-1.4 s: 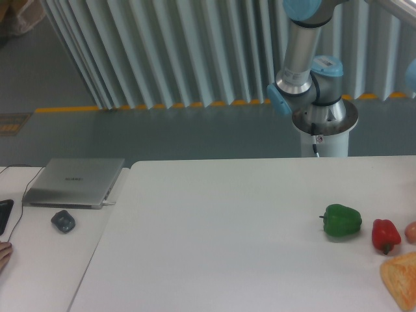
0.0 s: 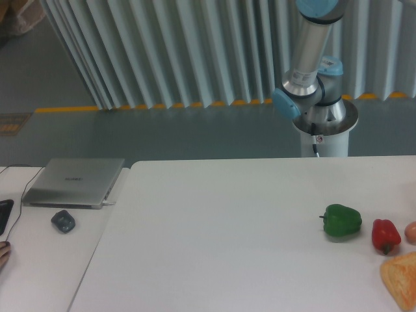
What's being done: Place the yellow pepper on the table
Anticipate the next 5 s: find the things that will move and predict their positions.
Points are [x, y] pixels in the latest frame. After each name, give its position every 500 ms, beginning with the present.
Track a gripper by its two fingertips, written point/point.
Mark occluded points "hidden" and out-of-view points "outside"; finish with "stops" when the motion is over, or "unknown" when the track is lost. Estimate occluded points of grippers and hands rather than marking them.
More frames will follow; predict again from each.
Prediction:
yellow bell pepper: hidden hidden hidden hidden hidden hidden hidden hidden hidden [377, 218] [367, 248]
gripper: outside outside outside outside outside outside outside outside outside [368, 231]/[359, 226] [375, 263]/[361, 255]

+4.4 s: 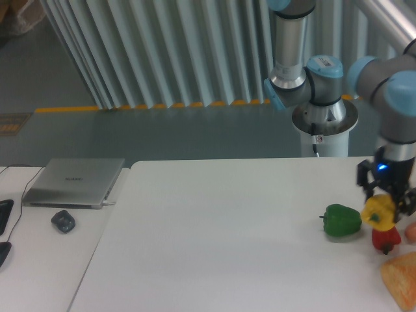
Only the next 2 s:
yellow bell pepper: [380, 212] [370, 241] [365, 260] stops
gripper: [374, 221]/[365, 215] [372, 260]/[363, 255] [387, 264]/[353, 245] outside/[385, 224] outside

